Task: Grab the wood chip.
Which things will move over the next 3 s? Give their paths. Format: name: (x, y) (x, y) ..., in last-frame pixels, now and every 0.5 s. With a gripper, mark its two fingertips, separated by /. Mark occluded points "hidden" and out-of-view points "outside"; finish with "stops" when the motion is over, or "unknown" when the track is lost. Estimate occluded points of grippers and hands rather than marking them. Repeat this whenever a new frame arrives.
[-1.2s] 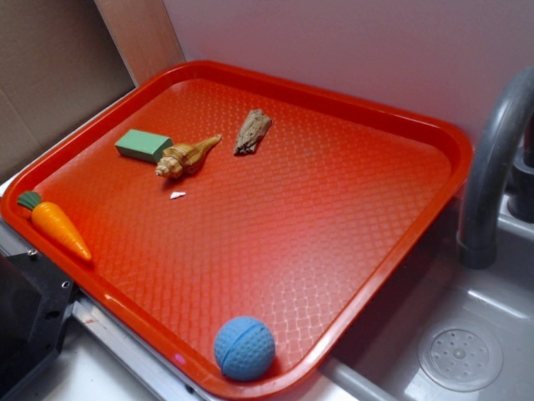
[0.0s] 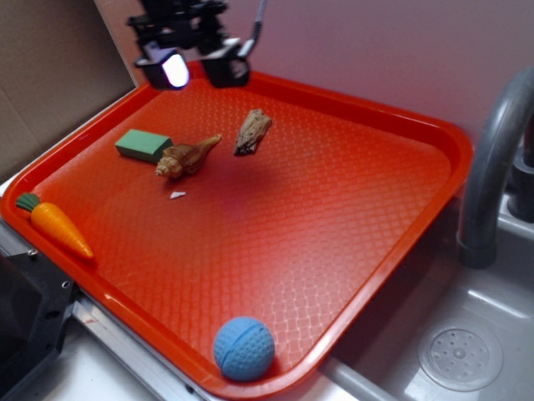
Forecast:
brown wood chip: (253, 132) (253, 132) (253, 132) (249, 129) (245, 125) (231, 136) (165, 98)
tan spiral seashell: (185, 157) (185, 157) (185, 157) (181, 164) (176, 171) stops
robot's right gripper: (186, 79)/(234, 75) (221, 120)/(269, 122) (226, 125)/(273, 126) (227, 125)/(272, 126) (250, 131)/(276, 133) (241, 134)/(267, 137) (175, 95)/(202, 99)

